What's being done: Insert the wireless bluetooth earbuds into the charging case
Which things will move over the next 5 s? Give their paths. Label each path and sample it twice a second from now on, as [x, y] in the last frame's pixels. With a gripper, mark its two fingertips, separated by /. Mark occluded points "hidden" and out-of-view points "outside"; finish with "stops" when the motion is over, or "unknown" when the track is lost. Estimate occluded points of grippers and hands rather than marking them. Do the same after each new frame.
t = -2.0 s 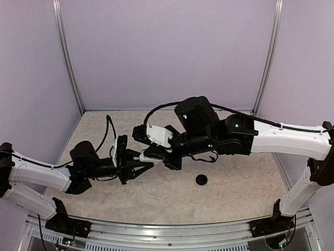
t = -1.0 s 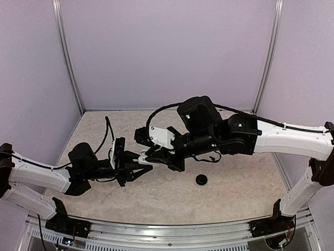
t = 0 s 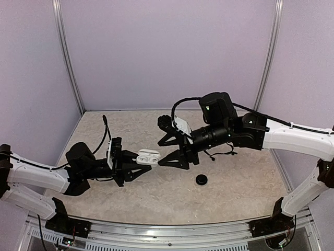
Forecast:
white charging case: [148, 157] [148, 160] [147, 160] [147, 159] [153, 150] [167, 132] [164, 144] stops
robot's left gripper: [150, 160]/[150, 166] [150, 160]/[150, 166] [150, 160]/[150, 167] [150, 159]/[150, 166] [149, 150]/[150, 171] [132, 130]/[142, 146] [115, 126]/[129, 129] [115, 128]/[129, 131] [116, 131]/[131, 134] [120, 133]/[135, 138] [125, 139]/[140, 145]
robot's right gripper: [159, 163]/[159, 145] [158, 168]/[156, 156] [155, 164]/[154, 156] [154, 166]/[153, 158] [156, 159]/[156, 154] [174, 133]/[176, 129] [167, 145]/[168, 144] [167, 150]/[170, 148] [174, 135]/[184, 127] [197, 143]/[209, 133] [195, 175]/[207, 165]

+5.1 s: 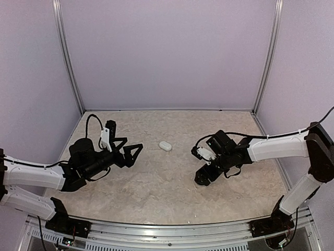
round black charging case: [201, 180] [201, 180] [197, 180] [182, 185] [176, 195] [175, 199] [167, 188] [157, 161] [149, 152] stops
robot's left gripper: [126, 139]/[142, 146] [129, 139]/[145, 146] [139, 144]/[151, 160] [157, 171]/[161, 193] [175, 191]/[174, 208] [177, 198]/[177, 203] [169, 180]/[170, 186] [153, 152]/[154, 159] [146, 150]/[147, 157] [145, 150]/[146, 157] [141, 145]/[145, 161]
robot's right gripper: [196, 180]/[208, 170] [198, 184]/[207, 176] [192, 182]/[198, 176] [179, 190]/[181, 185] [175, 199]/[176, 194] [176, 204]/[177, 199] [178, 168]/[178, 157] [173, 153]/[172, 140] [157, 159]/[154, 148] [151, 158]/[149, 149] [152, 156]/[151, 150]

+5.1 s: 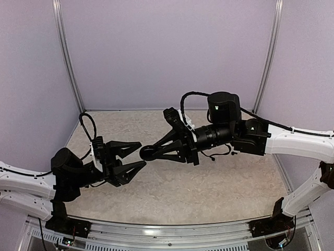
round black charging case: [148, 153] [158, 155] [163, 167] [163, 167] [162, 167] [160, 166] [156, 166] [154, 163] [153, 160] [154, 158] [157, 160]
robot's left gripper: [140, 144]/[145, 162] [150, 152]/[156, 171] [162, 163]/[163, 175] [162, 166]/[163, 173] [163, 165]/[163, 173] [161, 165]/[161, 172] [156, 164]/[156, 171] [154, 160]/[154, 167] [154, 159]/[155, 166] [154, 158]/[155, 165] [156, 162]/[156, 168]
robot's right gripper: [154, 155]/[153, 150] [165, 156]/[165, 151] [166, 168]/[166, 163] [165, 169]/[165, 164] [165, 169]/[165, 164] [164, 168]/[164, 158] [167, 156]/[169, 145] [166, 162]/[167, 140] [157, 166]/[160, 145] [159, 159]/[162, 141] [160, 149]/[165, 131]

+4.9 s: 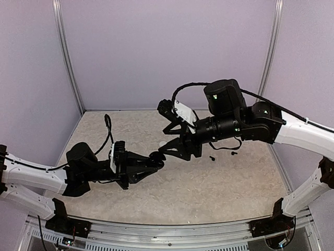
round black charging case: [157, 160] [157, 159] [156, 159] [155, 159] [155, 158] [154, 157] [154, 158] [154, 159] [152, 158] [151, 156] [150, 156]
robot's left gripper: [156, 161]/[156, 168] [156, 161]/[156, 168] [156, 161]/[156, 168] [155, 160]/[155, 167] [155, 160]/[155, 166] [154, 158]/[155, 167] [154, 160]/[155, 166] [153, 162]/[154, 168] [151, 159]/[151, 165] stops
robot's right gripper: [160, 150]/[165, 132] [162, 151]/[164, 132] [157, 155]/[158, 143] [157, 155]/[157, 148] [157, 155]/[157, 151] [157, 153]/[157, 149] [157, 152]/[157, 149] [157, 156]/[158, 141] [199, 130]/[204, 122] [223, 139]/[231, 136] [214, 154]/[219, 151]

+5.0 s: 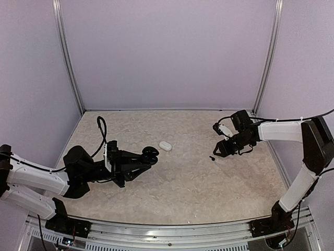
black earbud: [234, 153] [234, 153] [233, 154] [232, 157] [232, 158] [231, 158] [231, 159] [228, 161] [218, 169] [207, 177] [199, 189]
robot's right gripper: [214, 153]/[220, 150] [223, 148]/[233, 145] [225, 152]/[234, 150] [222, 154]/[229, 153] [223, 153]/[234, 152] [223, 159]/[233, 158] [223, 158]/[232, 157] [227, 154]/[236, 151] [228, 159]/[233, 157] [214, 166]/[216, 165] [192, 193]/[194, 190]

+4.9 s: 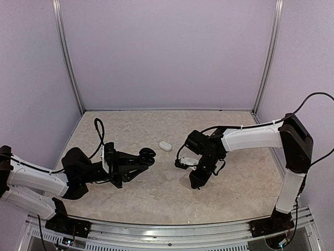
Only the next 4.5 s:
round black charging case: [147, 157] [144, 157] [142, 157] [141, 158] [140, 160] [140, 156] [139, 151] [138, 148] stops
black earbud: [198, 188] [199, 194] [200, 201] [190, 170] [180, 139] [168, 138] [156, 140] [150, 142] [144, 145] [144, 146]
robot's left gripper: [146, 159]/[147, 166] [142, 158]/[143, 164] [142, 159]/[142, 166] [141, 160]/[142, 167] [140, 162]/[141, 169] [140, 159]/[140, 165] [140, 153]/[141, 160] [138, 149]/[139, 155] stops
robot's right gripper: [193, 187]/[195, 184] [195, 201]/[197, 197] [195, 201]/[197, 198] [187, 184]/[188, 182] [177, 135]/[178, 131] [165, 135]/[166, 130] [154, 142]/[155, 137] [148, 141]/[149, 137] [143, 145]/[145, 140] [143, 146]/[145, 142]

